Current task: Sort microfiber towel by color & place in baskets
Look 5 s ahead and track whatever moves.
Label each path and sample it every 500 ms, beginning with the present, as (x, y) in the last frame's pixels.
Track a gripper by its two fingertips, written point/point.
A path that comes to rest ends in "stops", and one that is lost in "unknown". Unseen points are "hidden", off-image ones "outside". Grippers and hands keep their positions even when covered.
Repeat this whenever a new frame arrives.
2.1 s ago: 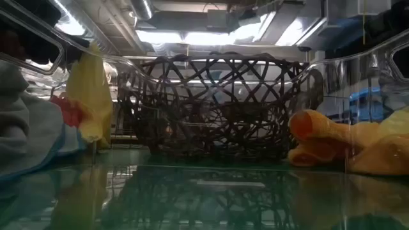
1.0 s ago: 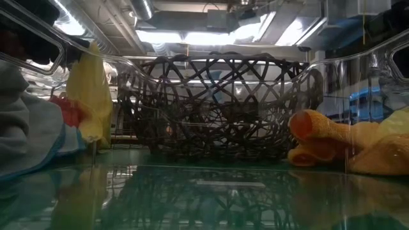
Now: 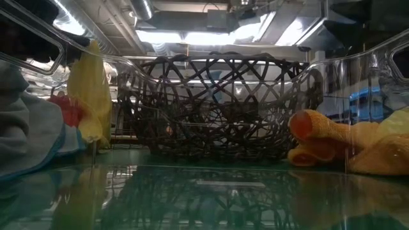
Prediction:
pink towel: hidden hidden hidden hidden hidden hidden hidden (315, 100) (273, 65) (256, 64) (258, 72)
left gripper: (90, 42)/(86, 48) (86, 55)/(82, 62) (83, 69)/(78, 75) stops
right gripper: (323, 22)/(342, 50) (315, 37)/(333, 58) (308, 51)/(324, 66) (309, 80)/(331, 89) (312, 108)/(339, 114) (314, 119)/(339, 122) (316, 113)/(333, 114) (308, 67)/(314, 69) (268, 14)/(273, 17) (248, 10)/(253, 13) (260, 19)/(266, 21)

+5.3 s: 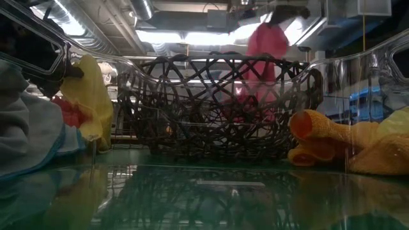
yellow towel: (89, 100) (89, 100) (89, 100) (89, 100) (89, 100) (89, 98) (87, 85) (79, 59) (79, 31) (103, 22) (140, 58)
pink towel: (259, 77) (261, 87) (261, 97) (261, 107) (260, 109) (256, 116) stops
pink towel: (61, 112) (61, 112) (61, 112) (61, 112) (61, 112) (59, 111) (49, 102) (43, 101) (43, 104) (50, 110) (50, 110)
left gripper: (83, 72)/(78, 78) (83, 72)/(78, 78) (83, 72)/(78, 78) (83, 72)/(78, 78) (84, 70)/(79, 76) (89, 52)/(84, 58) (93, 15)/(88, 20) outside outside outside outside
right gripper: (267, 23)/(272, 26) (268, 44)/(274, 47) (268, 65)/(274, 68) (267, 87)/(274, 89) (262, 78)/(278, 85) (265, 48)/(272, 53) (273, 43)/(278, 49) (273, 43)/(278, 49) (273, 43)/(278, 49) (274, 44)/(279, 50) (279, 46)/(283, 52)

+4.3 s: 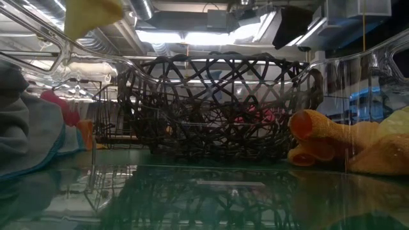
yellow towel: (91, 10) (128, 46) (165, 82) (162, 101) (149, 115) (135, 130) stops
left gripper: outside outside (173, 47)/(168, 48) (162, 60)/(157, 61) (147, 76)/(142, 77) (133, 93)/(128, 94) stops
right gripper: (273, 43)/(278, 49) (277, 45)/(282, 52) (282, 47)/(286, 54) (288, 59)/(297, 65) (294, 74)/(310, 79) (300, 89)/(323, 93) (314, 117)/(341, 120) (323, 134)/(344, 135) (329, 129)/(341, 130) (329, 109)/(338, 110) (318, 73)/(325, 74)

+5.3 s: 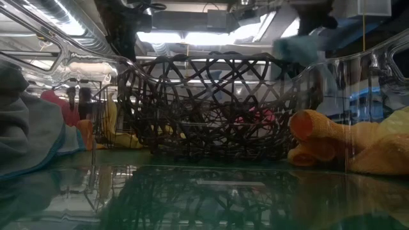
blue towel: (308, 69) (261, 29) (233, 45) (220, 98) (214, 111) (206, 121) stops
gray towel: (24, 121) (24, 121) (24, 121) (24, 121) (24, 121) (24, 121) (24, 121) (24, 121) (28, 120) (37, 82) (33, 68)
left gripper: (133, 93)/(128, 94) (137, 89)/(125, 91) (138, 76)/(125, 76) (118, 50)/(109, 47) (78, 38)/(69, 37) (45, 65)/(33, 67) (43, 85)/(24, 84) (42, 93)/(16, 86) (31, 88)/(19, 86) (29, 13)/(19, 13) outside
right gripper: (300, 36)/(308, 37) outside outside (220, 60)/(229, 62) (220, 71)/(232, 72) (225, 62)/(239, 60) outside outside (390, 22)/(399, 29) (329, 51)/(345, 61) (327, 78)/(345, 83)

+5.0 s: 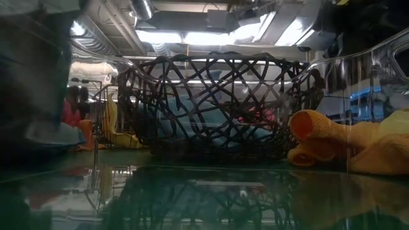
blue towel: (206, 121) (206, 121) (206, 121) (206, 121) (206, 126) (206, 132) stops
gray towel: (33, 67) (107, 48) (176, 20) (187, 39) (207, 69) (213, 105) (216, 112) stops
left gripper: outside outside outside outside (210, 13)/(202, 15) (201, 73)/(193, 74) (202, 100)/(189, 101) (198, 91)/(184, 93) (165, 66)/(154, 66) (105, 63)/(86, 62) (73, 90)/(49, 92)

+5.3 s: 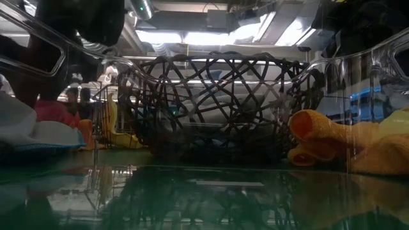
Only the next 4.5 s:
pink towel: (51, 115) (50, 107) (100, 70) (177, 28) (242, 10) (262, 41) (270, 85) (273, 106) stops
left gripper: (54, 105)/(27, 110) (56, 88)/(46, 90) (113, 33)/(106, 34) (148, 1)/(141, 1) outside outside (261, 64)/(255, 69) (263, 97)/(257, 102) (265, 92)/(252, 101) (258, 79)/(241, 86)

